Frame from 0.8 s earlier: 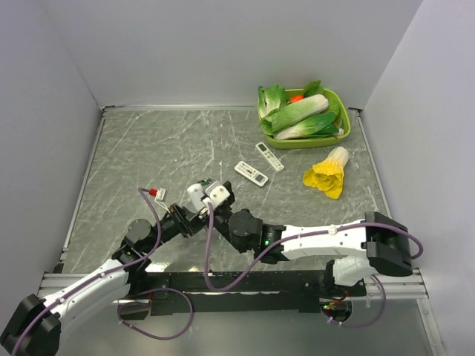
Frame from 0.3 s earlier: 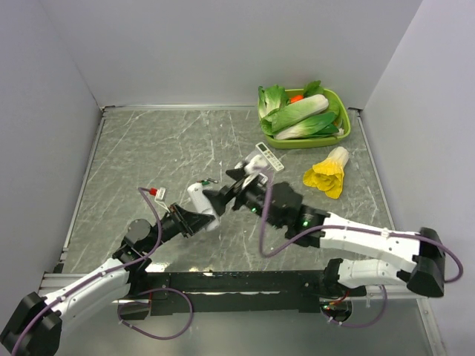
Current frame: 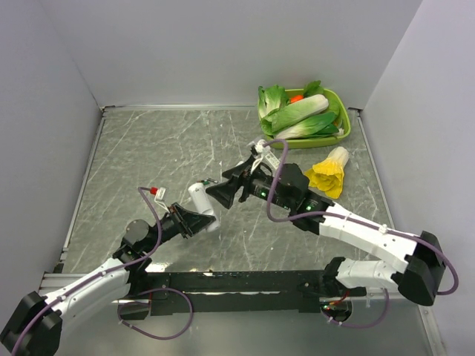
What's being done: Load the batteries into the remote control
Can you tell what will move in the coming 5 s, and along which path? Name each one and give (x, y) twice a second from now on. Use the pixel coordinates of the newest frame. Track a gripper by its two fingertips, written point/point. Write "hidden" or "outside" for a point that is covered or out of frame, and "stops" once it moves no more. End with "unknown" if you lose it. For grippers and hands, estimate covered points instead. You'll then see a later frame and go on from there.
plain white remote control: (204, 207) (206, 209) (206, 210) (207, 211) (209, 213) (211, 215) (211, 216) (237, 220) (252, 226) stops
robot's left gripper: (213, 216)/(214, 216) (214, 218)/(215, 219) (216, 219)/(216, 220) (216, 220)/(216, 221) (216, 222)/(217, 222) (218, 224)/(219, 224) (218, 225)/(220, 225) (213, 226)/(221, 224) (199, 214)/(214, 210) (171, 189)/(195, 183) (126, 178)/(151, 165)
robot's right gripper: (207, 188)/(222, 173) (197, 201)/(205, 191) (197, 195)/(198, 193) (197, 197)/(200, 193) (210, 193)/(223, 182) (199, 206)/(218, 197) (203, 210)/(212, 205) (227, 207)/(238, 203) (245, 223)/(255, 219) (238, 219)/(258, 211) (288, 168)/(312, 171)

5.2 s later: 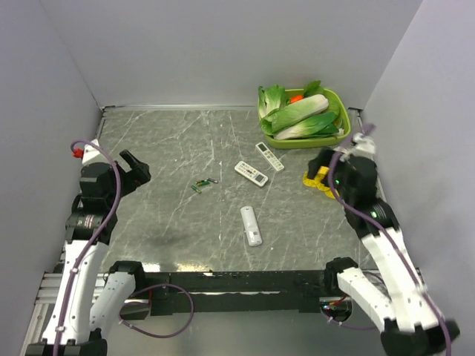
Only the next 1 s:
robot's left gripper: (121, 179)/(146, 166) (111, 183)/(137, 172) (107, 188)/(133, 176)
robot's right gripper: (310, 162)/(335, 169) (349, 182)/(374, 194) (348, 188)/(374, 199)

